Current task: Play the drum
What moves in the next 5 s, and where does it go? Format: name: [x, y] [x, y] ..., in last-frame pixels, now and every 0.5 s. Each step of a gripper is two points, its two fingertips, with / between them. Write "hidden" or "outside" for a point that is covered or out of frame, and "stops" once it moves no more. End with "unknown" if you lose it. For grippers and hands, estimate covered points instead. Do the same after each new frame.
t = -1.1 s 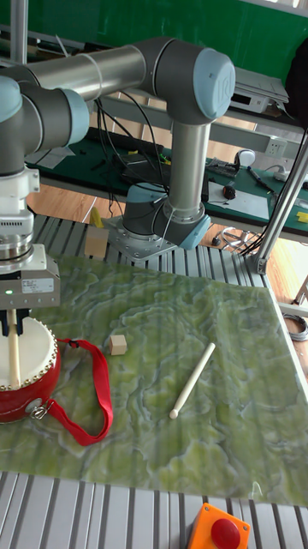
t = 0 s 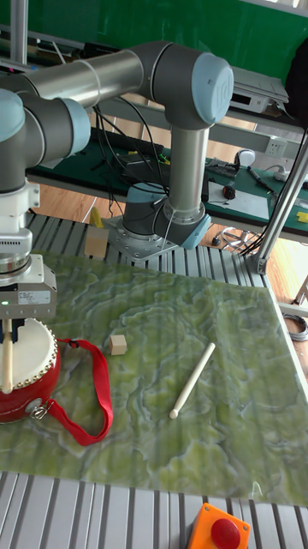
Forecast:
wooden drumstick: [7, 341] [8, 337] [9, 334] [11, 332] [12, 329] [12, 338] [12, 346] stops
robot gripper: [1, 343]/[14, 342] [2, 340]/[15, 339] [3, 337]/[16, 336] [4, 334]/[17, 333] [5, 331]/[19, 331] [3, 338]/[18, 338] [1, 345]/[17, 345] [0, 346]/[23, 344] [0, 344]/[33, 342] [4, 343]/[48, 341] [9, 341]/[67, 343]

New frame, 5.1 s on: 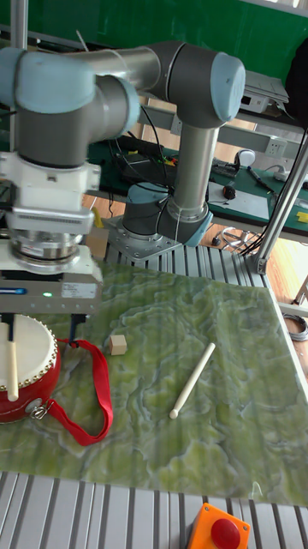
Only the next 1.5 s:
robot gripper: [11, 341]/[71, 343] [72, 345]/[109, 349] [100, 340]/[119, 342] [117, 336]/[125, 338]

